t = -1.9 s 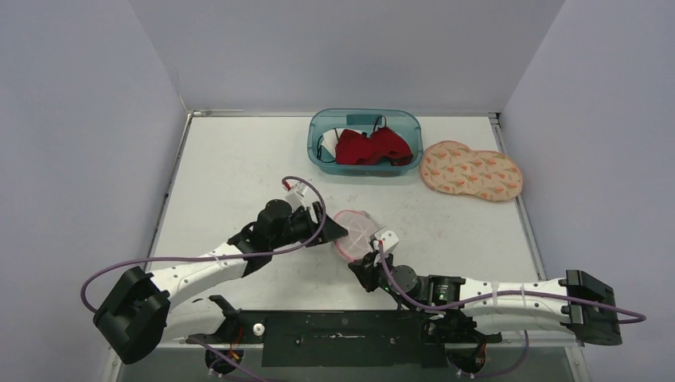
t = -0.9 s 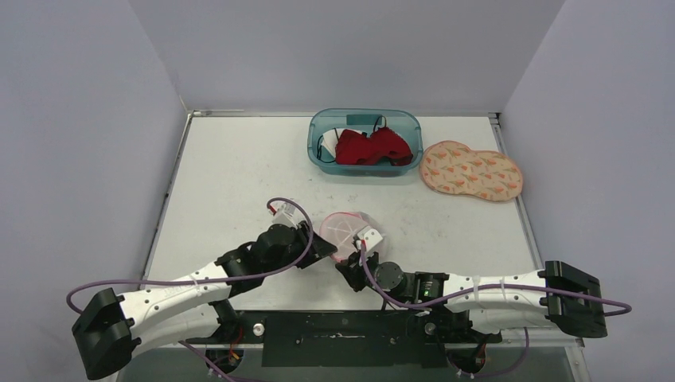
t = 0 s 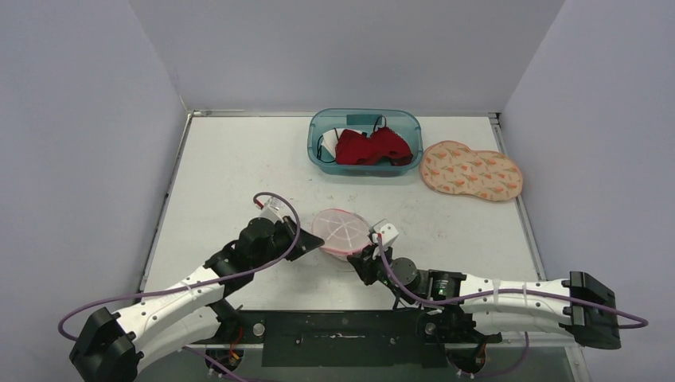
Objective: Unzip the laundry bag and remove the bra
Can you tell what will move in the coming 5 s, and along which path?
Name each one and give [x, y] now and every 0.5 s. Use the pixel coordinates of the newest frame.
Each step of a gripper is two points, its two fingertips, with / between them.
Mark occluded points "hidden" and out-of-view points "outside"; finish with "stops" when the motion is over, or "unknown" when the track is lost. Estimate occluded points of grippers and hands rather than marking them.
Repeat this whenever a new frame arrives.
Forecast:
robot's left gripper: [321, 240]/[322, 240] [326, 233]/[336, 229] [313, 256]/[330, 247] [321, 253]/[333, 244] [326, 241]/[326, 240] [326, 237]/[327, 236] [328, 234]/[337, 229] [310, 252]/[324, 243] [321, 254]/[334, 245] [329, 238]/[329, 237] [323, 236]/[324, 235]
robot's right gripper: [349, 256]/[351, 255] [353, 257]/[355, 256] [338, 258]/[340, 257] [326, 263]/[328, 262] [335, 259]/[337, 257] [349, 254]/[351, 253] [352, 255]/[354, 253] [348, 257]/[351, 255] [338, 262]/[340, 260] [343, 258]/[345, 256] [352, 255]/[354, 254]

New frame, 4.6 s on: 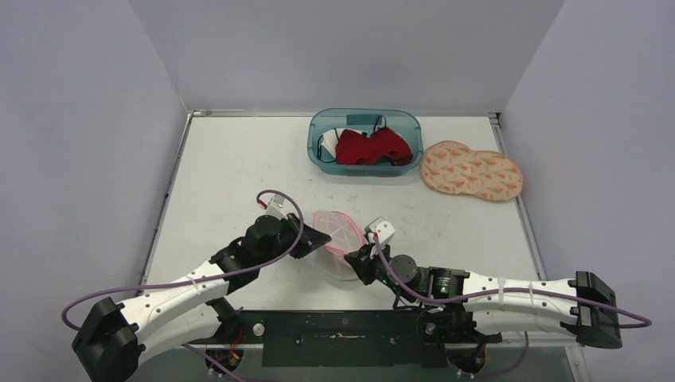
white mesh laundry bag with pink trim: [339, 245] [335, 244] [333, 244] [334, 241] [335, 242] [329, 243] [320, 248] [320, 248] [329, 259] [327, 258] [314, 241]
robot's left gripper: [327, 237]/[328, 236] [323, 236]/[323, 235] [321, 237]/[322, 237] [324, 235]/[325, 235] [328, 233]/[332, 232] [301, 236]/[326, 230] [266, 236]/[296, 229] [290, 223]/[312, 219] [310, 241]/[312, 241] [310, 249]/[311, 248] [295, 233]/[295, 232]
robot's right gripper: [346, 257]/[348, 255] [354, 254]/[356, 253] [357, 254]/[359, 252] [347, 256]/[369, 250] [353, 232]/[371, 237] [359, 233]/[377, 236] [343, 243]/[359, 245] [342, 258]/[359, 261] [346, 242]/[356, 245] [350, 211]/[369, 214] [334, 232]/[350, 233]

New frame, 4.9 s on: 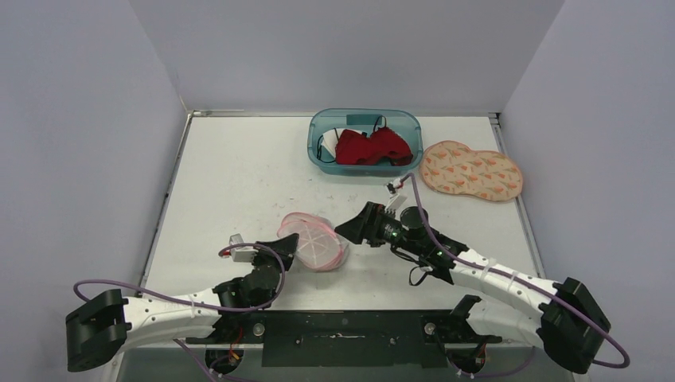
white mesh laundry bag with pink trim: [314, 242] [311, 237] [320, 237] [331, 244] [339, 252] [345, 249] [343, 250] [320, 243] [322, 241] [334, 242] [341, 242]
bright red bra: hidden hidden hidden [328, 256] [329, 263] [335, 260] [332, 258] [316, 240] stops
robot's left gripper: [295, 235]/[296, 233] [296, 230]/[297, 228] [291, 238]/[302, 222] [260, 228]/[283, 220] [280, 240]/[305, 239] [300, 263]/[315, 260] [311, 262]/[313, 262] [306, 232]/[307, 232] [314, 216]/[316, 216] [311, 219]/[312, 219] [297, 239]/[303, 238]
robot's right gripper: [337, 229]/[352, 229] [325, 241]/[338, 245] [332, 238]/[334, 239] [323, 236]/[324, 234] [348, 246]/[350, 245] [355, 244]/[357, 244] [357, 246]/[359, 245] [358, 241]/[374, 235] [380, 218]/[403, 214] [379, 235]/[400, 234] [361, 274]/[381, 269]

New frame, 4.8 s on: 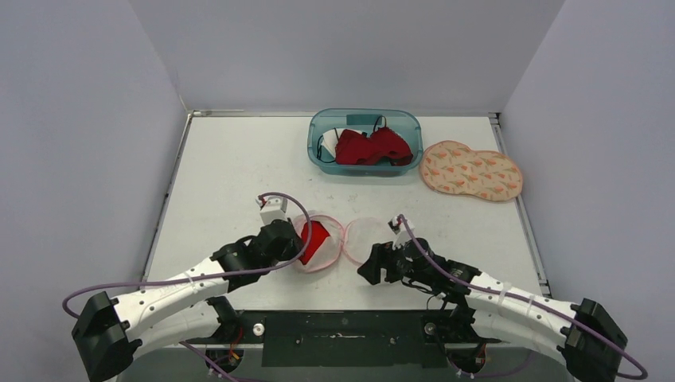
robot's left gripper: [299, 241]/[301, 240] [289, 241]/[302, 239] [276, 241]/[293, 238] [273, 252]/[287, 250] [268, 250]/[286, 244] [257, 258]/[276, 244] [257, 261]/[282, 248] [260, 259]/[283, 246] [259, 259]/[282, 247] [266, 256]/[289, 247] [273, 253]/[288, 248]
robot's right gripper: [359, 270]/[379, 263] [364, 268]/[386, 264] [338, 253]/[359, 242] [316, 257]/[335, 241] [302, 259]/[324, 237] [301, 256]/[322, 235] [297, 258]/[318, 238] [286, 260]/[305, 242] [296, 251]/[305, 243] [301, 247]/[304, 245] [310, 246]/[313, 244]

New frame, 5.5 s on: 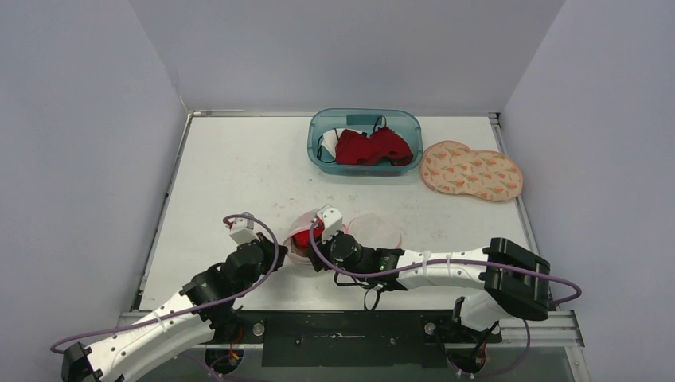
white mesh laundry bag with pink trim: [343, 236] [346, 235] [348, 234] [349, 234] [350, 234] [352, 234] [357, 234] [365, 235] [374, 235] stops
bright red bra: [310, 236] [312, 237] [314, 237] [315, 236] [316, 234] [320, 235] [326, 236] [333, 236] [340, 236] stops
robot's left gripper: [284, 248]/[285, 247] [291, 248]/[292, 247] [295, 247]/[296, 247] [296, 247]/[297, 247] [296, 247]/[297, 247] [296, 248]/[297, 247] [310, 241]/[311, 241] [320, 241]/[321, 241] stops
robot's right gripper: [306, 251]/[318, 242] [299, 258]/[318, 241] [303, 258]/[320, 244] [304, 250]/[317, 240] [311, 244]/[314, 242] [319, 243]/[322, 241] [339, 243]/[342, 240] [356, 247]/[367, 240] [344, 257]/[366, 241] [342, 252]/[360, 240] [347, 247]/[353, 243]

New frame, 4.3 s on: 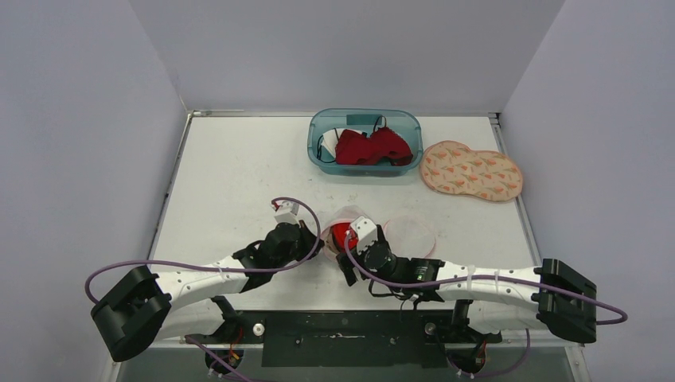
bright red bra: [344, 236] [344, 236] [344, 235] [339, 238] [342, 232] [354, 216] [355, 196] [351, 203] [352, 211] [356, 218] [351, 223]
robot's left gripper: [322, 241]/[323, 241] [322, 239]/[323, 239] [321, 238]/[323, 237] [323, 238]/[324, 238] [323, 235]/[326, 234] [323, 233]/[326, 232] [322, 232]/[326, 231] [299, 221]/[321, 212] [311, 204]/[328, 200] [321, 213]/[334, 210] [329, 210]/[338, 208]
robot's right gripper: [341, 264]/[364, 245] [341, 252]/[357, 240] [348, 244]/[351, 242] [339, 255]/[341, 252] [342, 248]/[344, 245] [353, 232]/[356, 229] [357, 208]/[360, 205] [350, 221]/[353, 217] [353, 235]/[355, 231] [356, 235]/[357, 231] [350, 238]/[351, 235]

